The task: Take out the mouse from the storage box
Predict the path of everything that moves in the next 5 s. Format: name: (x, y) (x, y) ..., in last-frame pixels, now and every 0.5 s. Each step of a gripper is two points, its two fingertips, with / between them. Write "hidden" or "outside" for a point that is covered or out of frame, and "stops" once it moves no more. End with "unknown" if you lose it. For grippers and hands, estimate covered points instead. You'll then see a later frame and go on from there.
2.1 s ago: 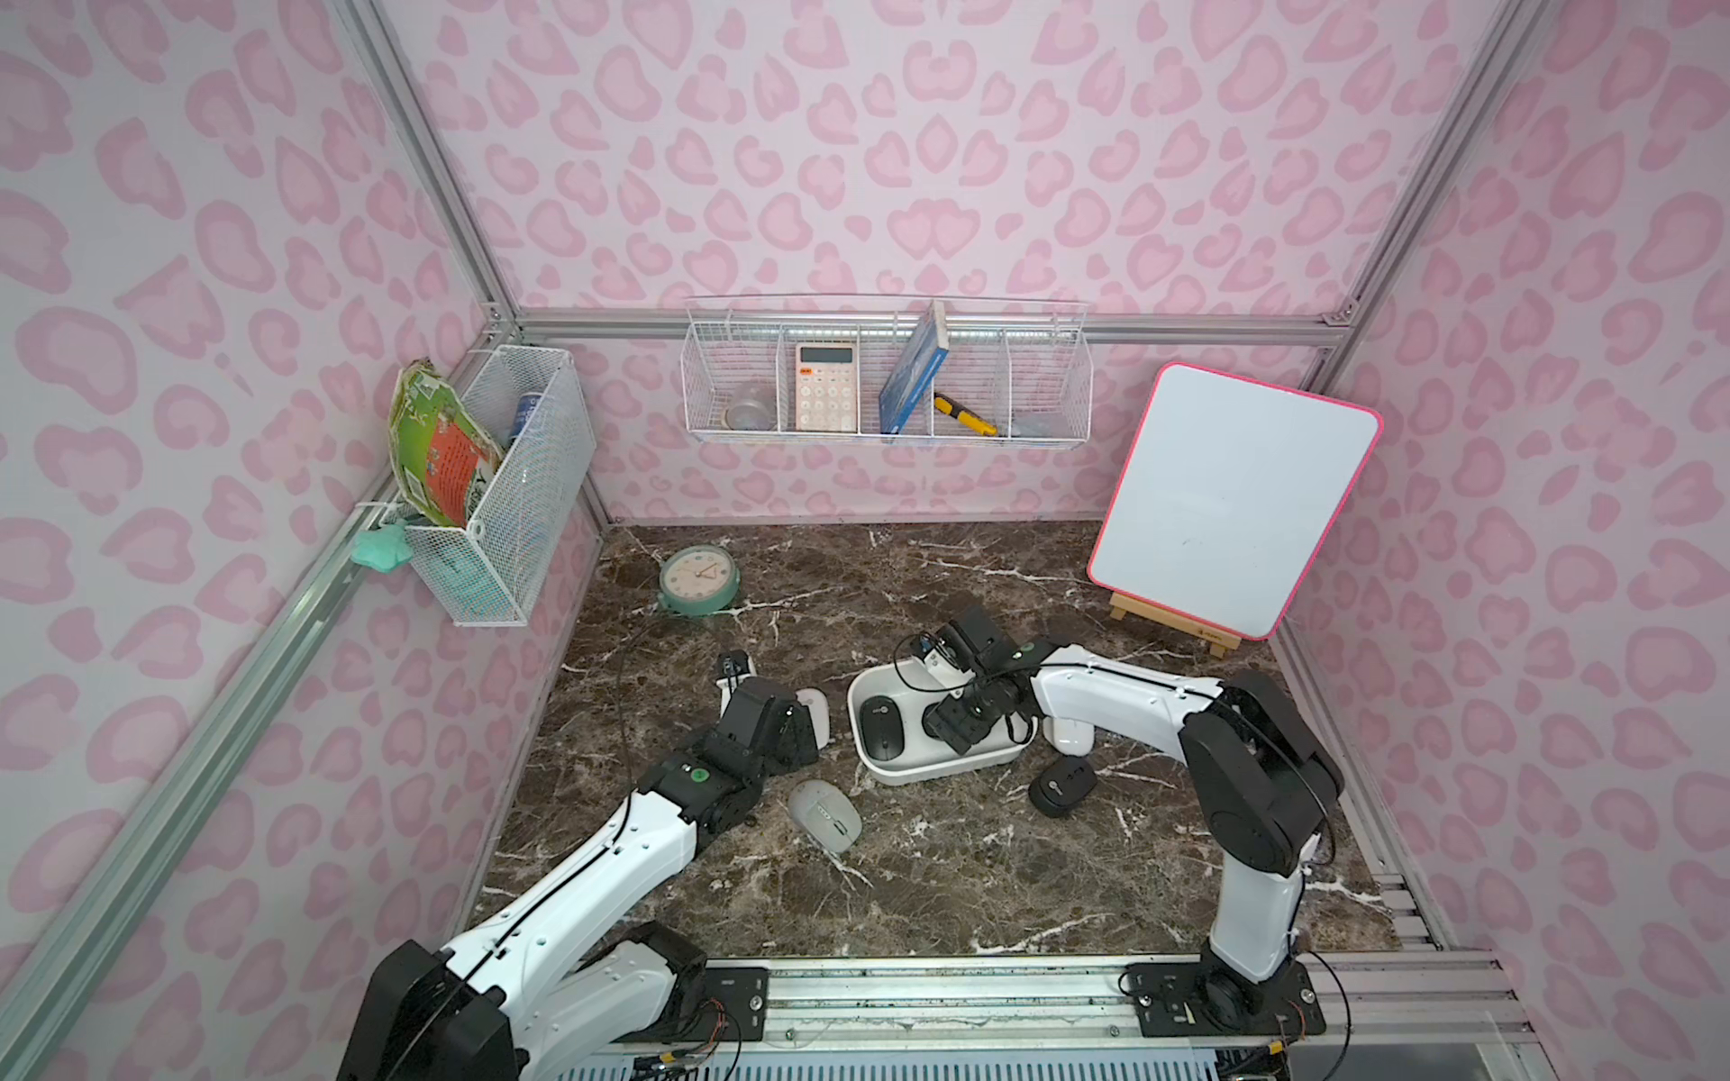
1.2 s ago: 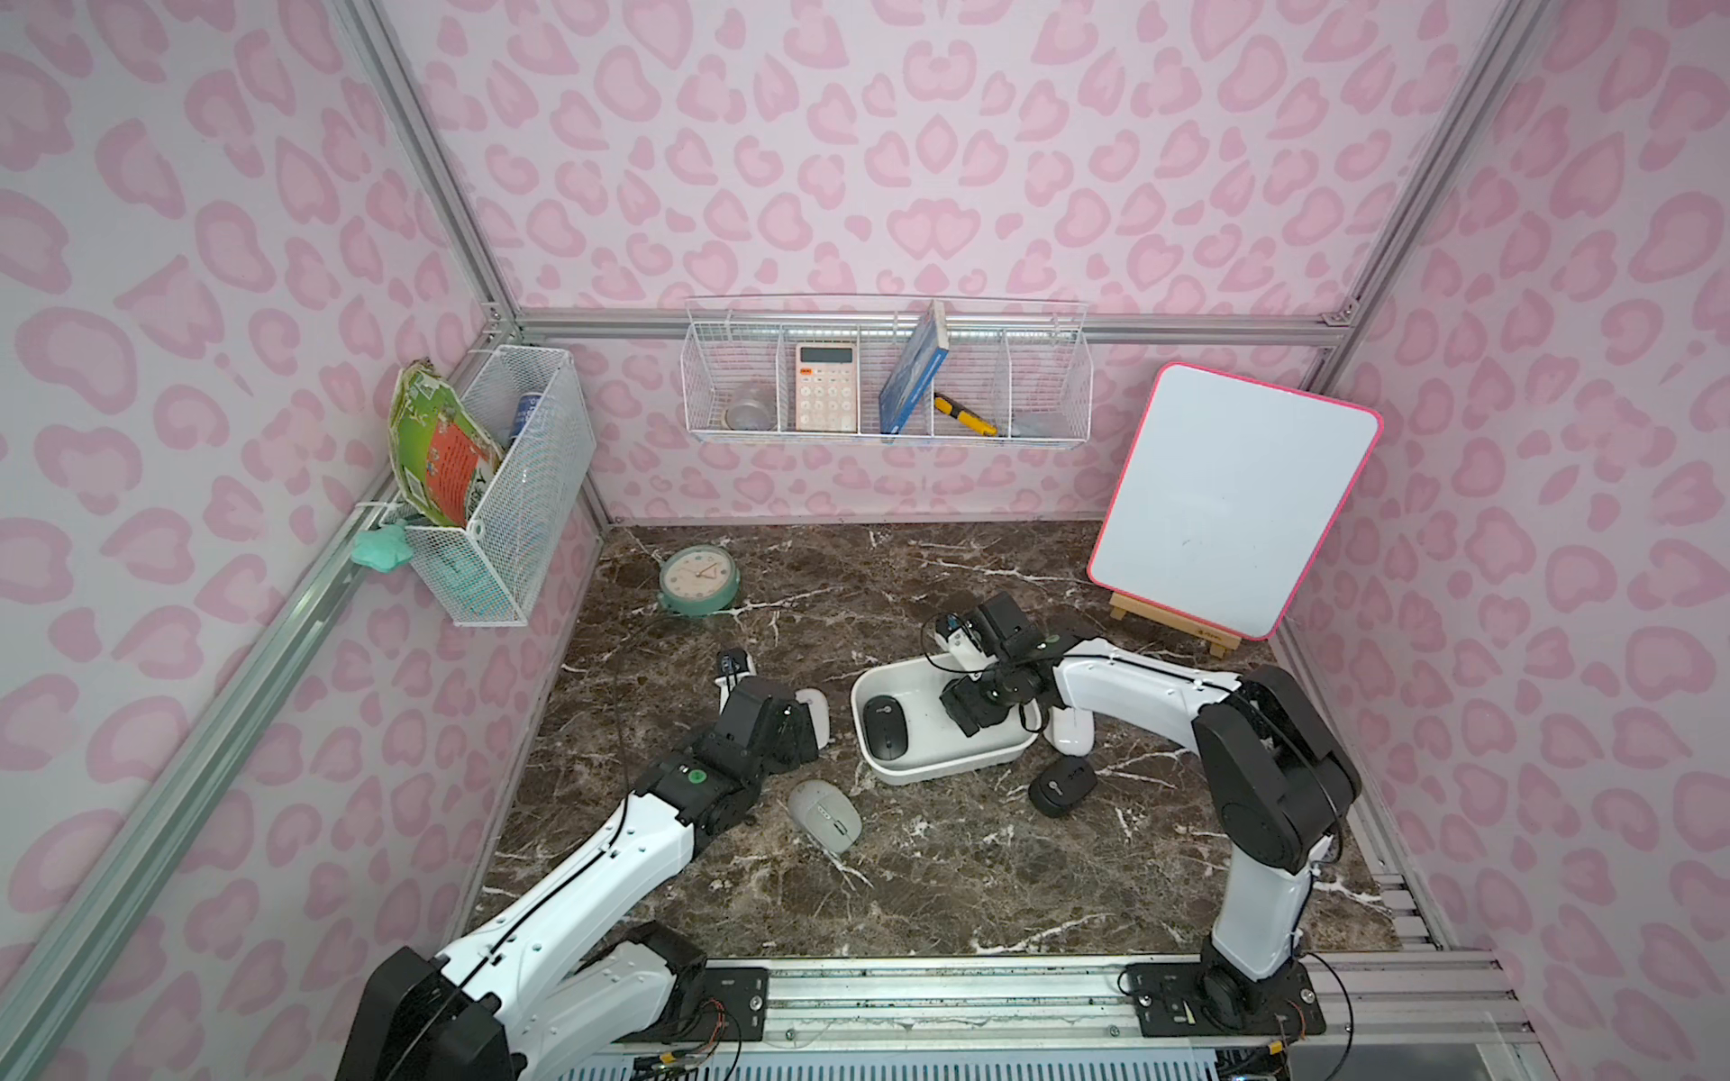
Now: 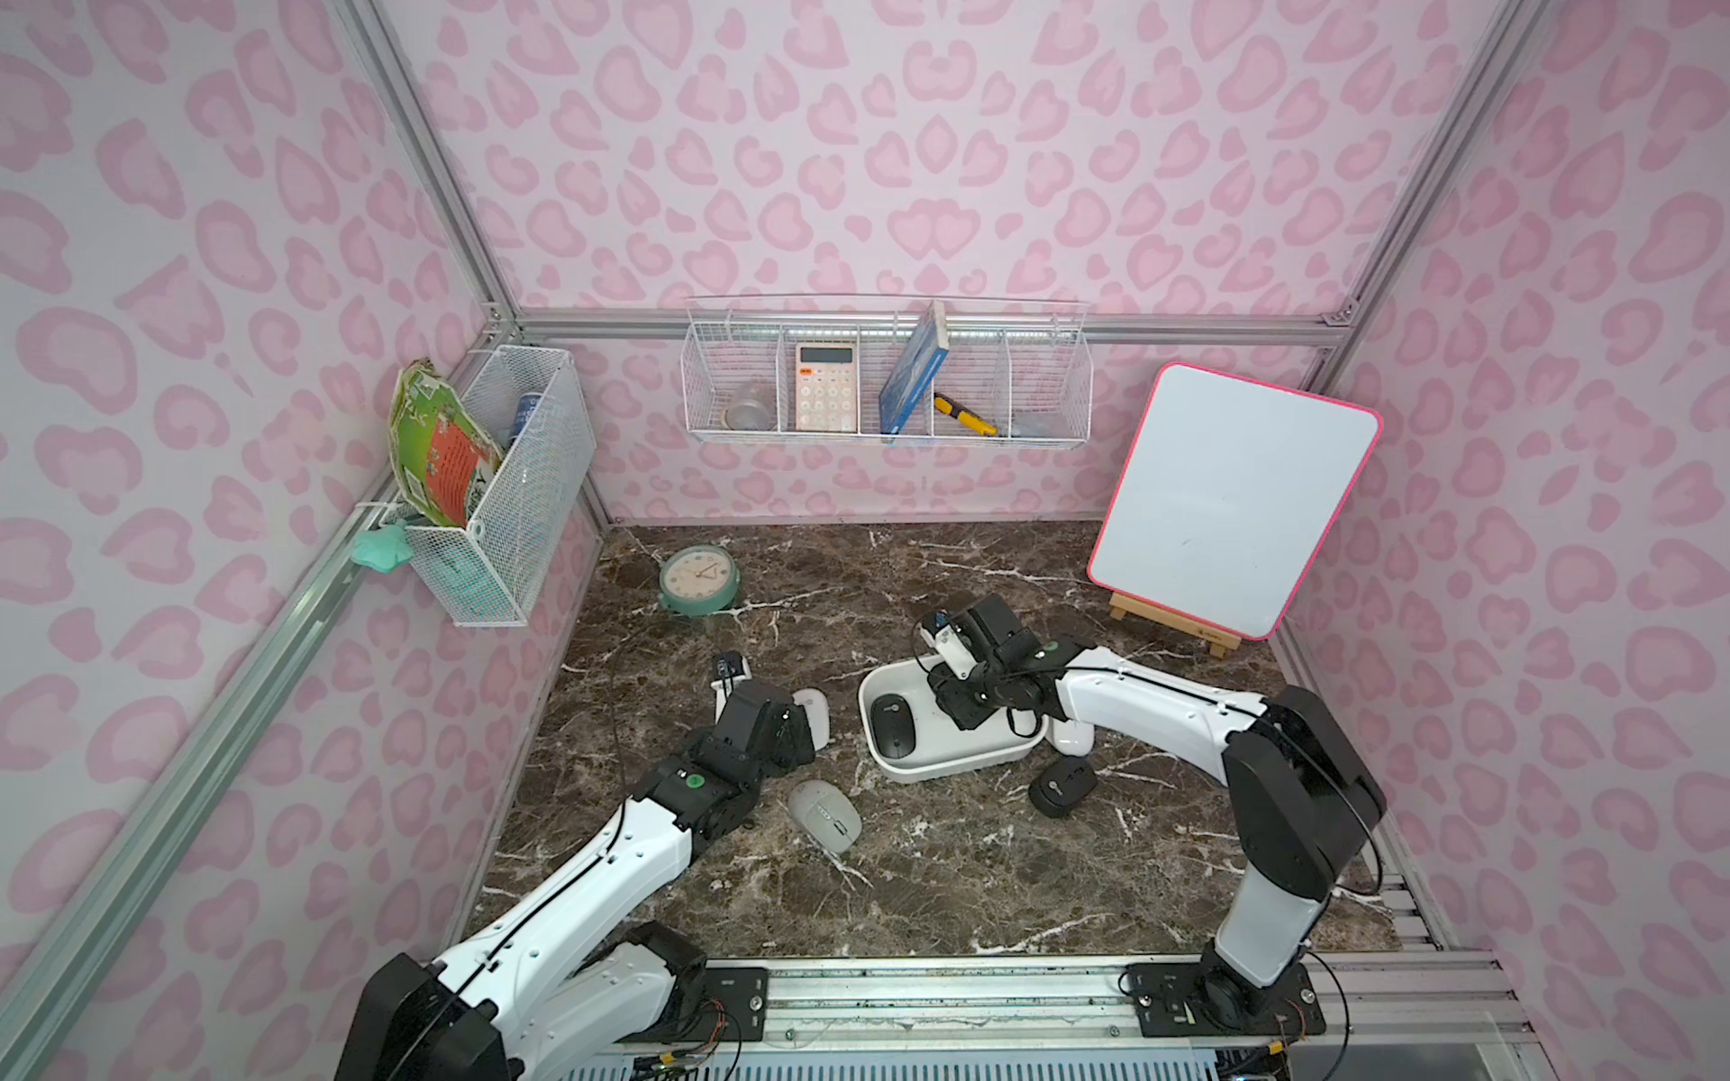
wide black mouse: (960, 695) (935, 765) (930, 843) stops
robot's left gripper: (728, 732)/(797, 716) (708, 729)/(778, 708) (683, 736)/(753, 709) (681, 741)/(752, 714) (685, 740)/(755, 714) (751, 713)/(817, 692) (878, 710)/(944, 707) (896, 713)/(958, 717) (882, 719)/(942, 721) (902, 721)/(956, 721) (892, 705)/(951, 703)
robot's right gripper: (939, 703)/(968, 680) (911, 763)/(939, 732) (904, 848)/(929, 811) (906, 862)/(930, 825) (897, 867)/(931, 815) (953, 768)/(999, 730) (1022, 722)/(1077, 706) (1045, 728)/(1100, 719) stops

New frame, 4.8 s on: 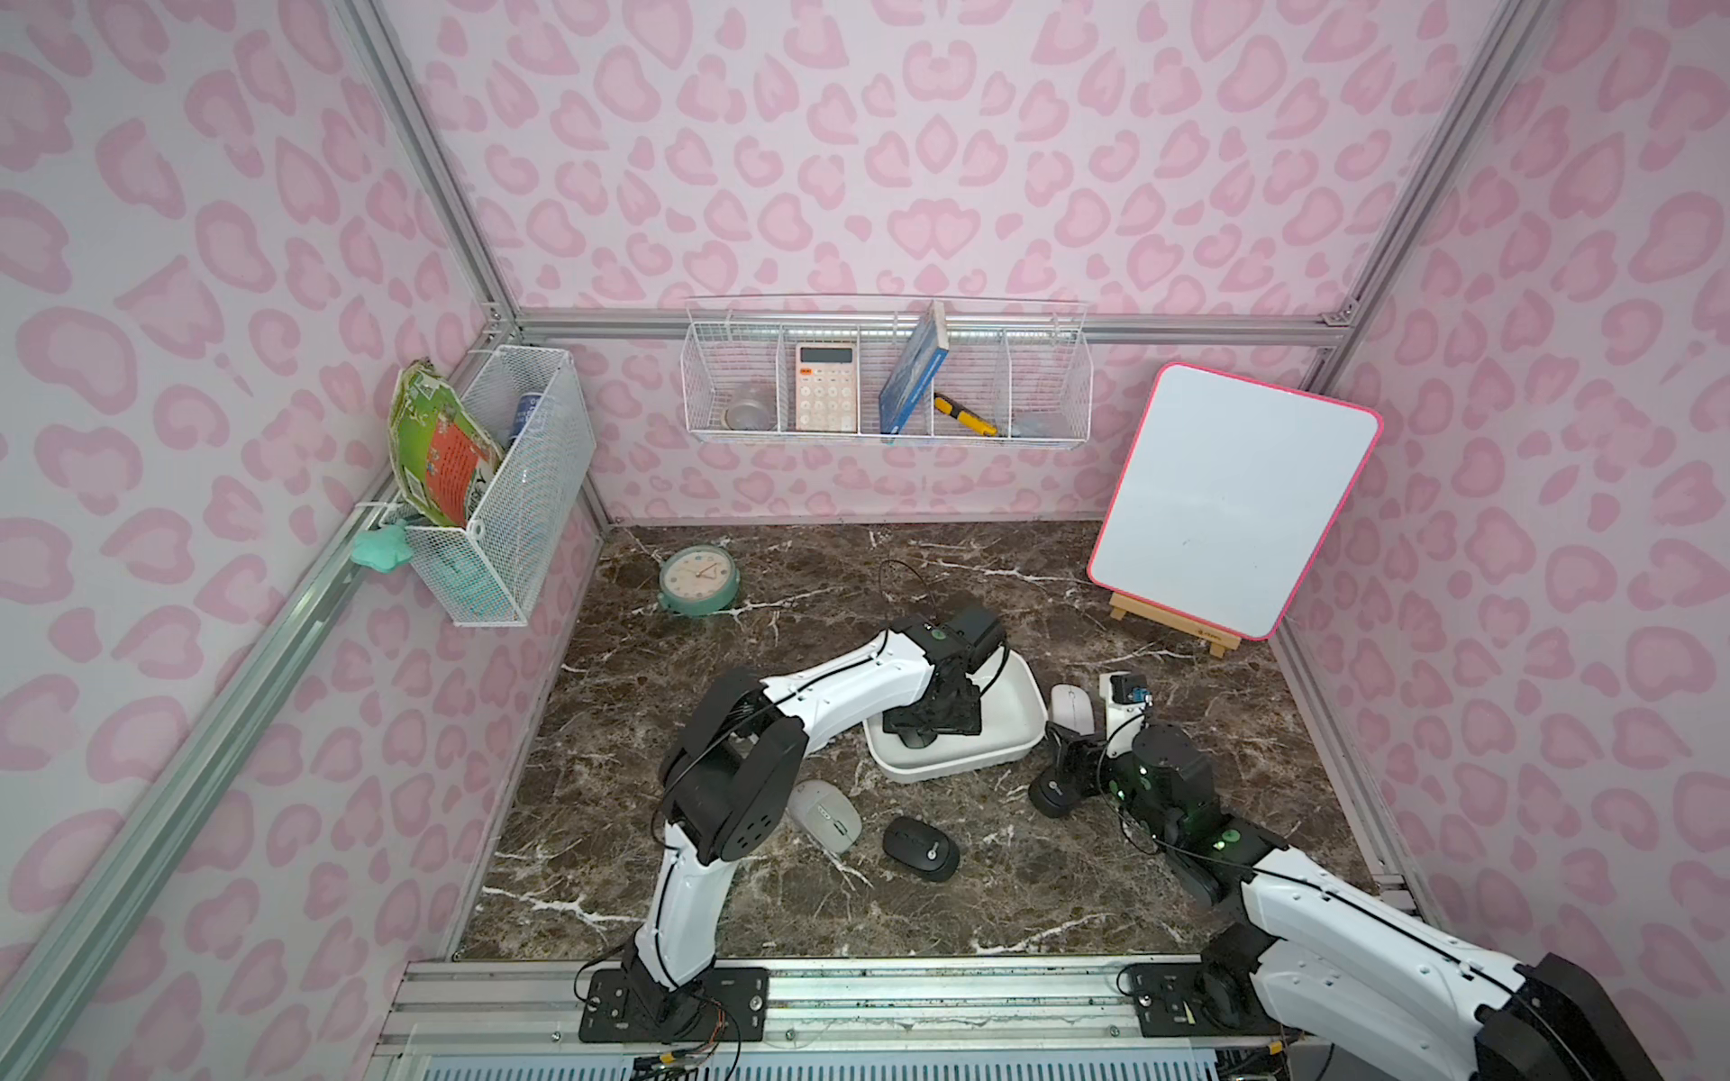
slim dark grey mouse: (911, 719) (914, 719) (914, 719) (916, 717) (932, 719) (969, 752) (990, 799) (997, 820) stops
robot's left gripper: (908, 718)/(963, 718) (890, 708)/(949, 704) (889, 716)/(940, 710) (901, 716)/(940, 711) (909, 702)/(950, 699) (950, 741)/(994, 749) (976, 784)/(1019, 804) (988, 805)/(1028, 828) (976, 807)/(1029, 838) (972, 770)/(1033, 805) (869, 691)/(941, 713)
robot's right gripper: (1048, 725)/(1103, 717) (1047, 728)/(1102, 719) (1047, 728)/(1101, 720) (1048, 727)/(1103, 720) (1060, 721)/(1117, 716) (1121, 707)/(1179, 721) stops

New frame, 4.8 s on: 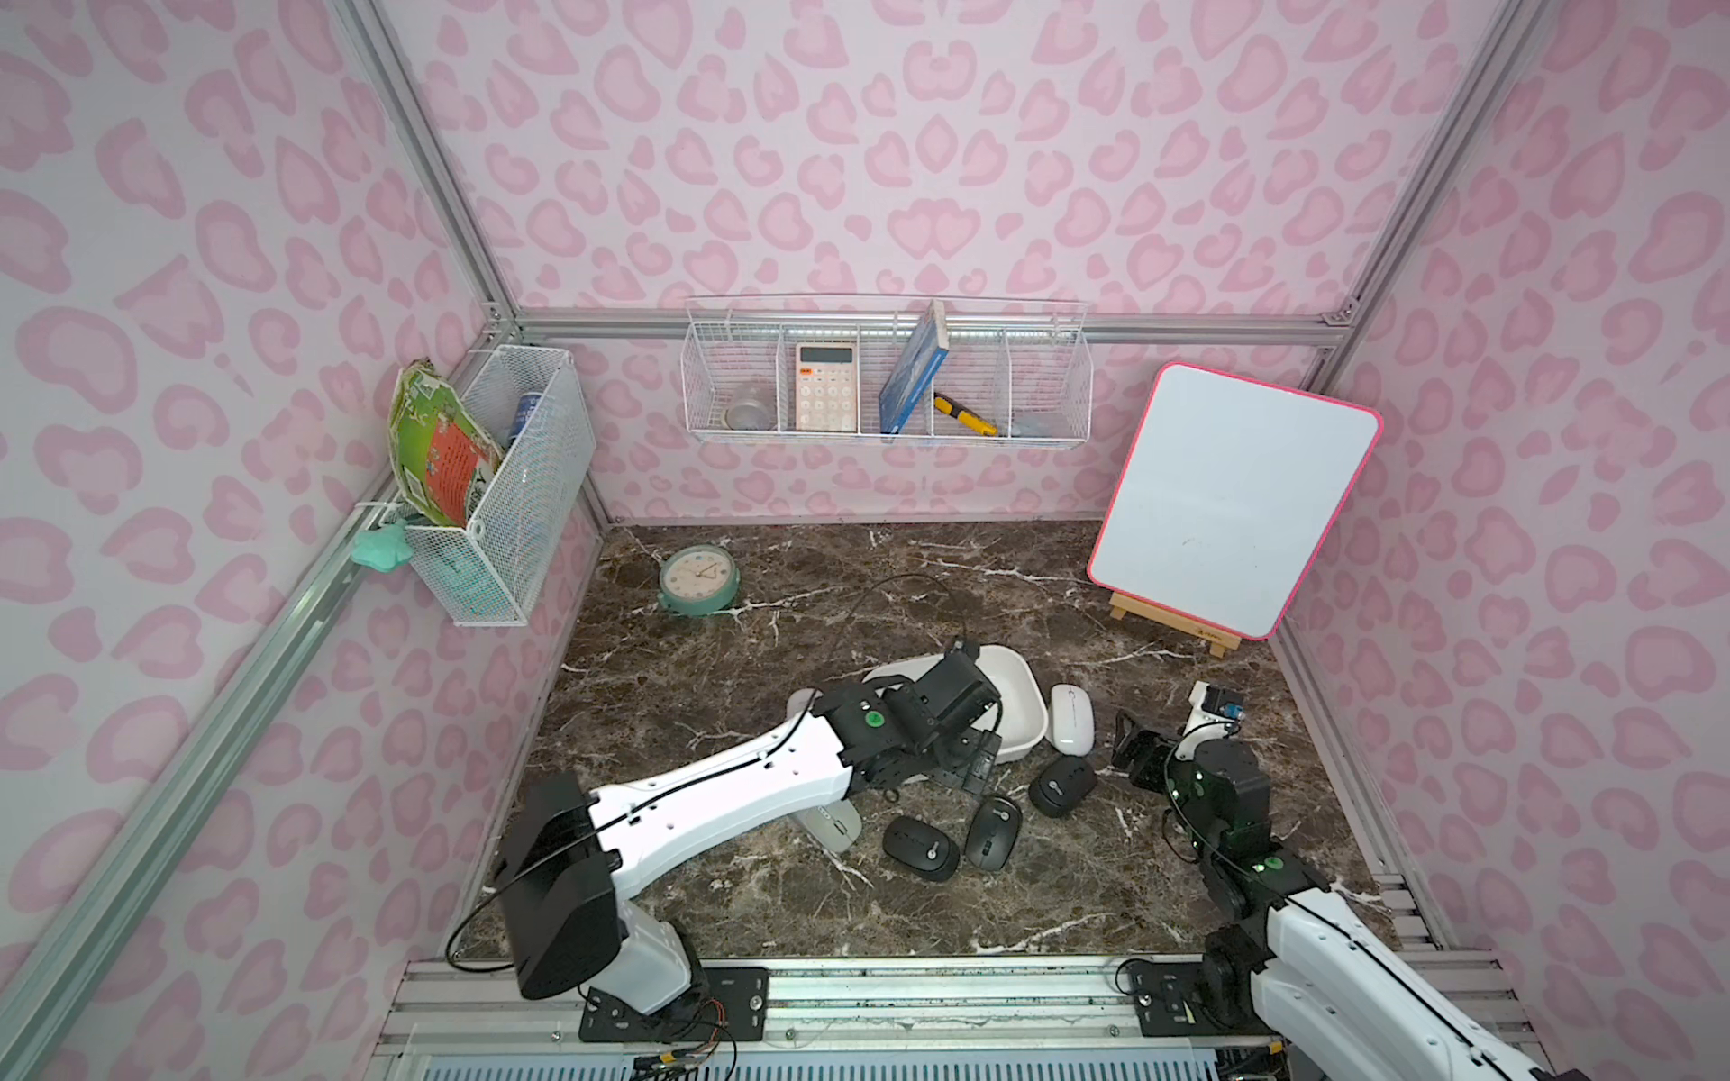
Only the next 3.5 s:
robot's left gripper: (920, 721)/(987, 751) (821, 681)/(895, 694) (703, 670)/(780, 657) (622, 694)/(691, 662) (627, 693)/(693, 669) stops
robot's right gripper: (1121, 713)/(1177, 730) (1114, 714)/(1170, 729) (1115, 708)/(1173, 723) (1137, 650)/(1207, 672) (1137, 656)/(1212, 669) (1144, 677)/(1219, 689) (1138, 666)/(1214, 669) (1156, 658)/(1229, 665)

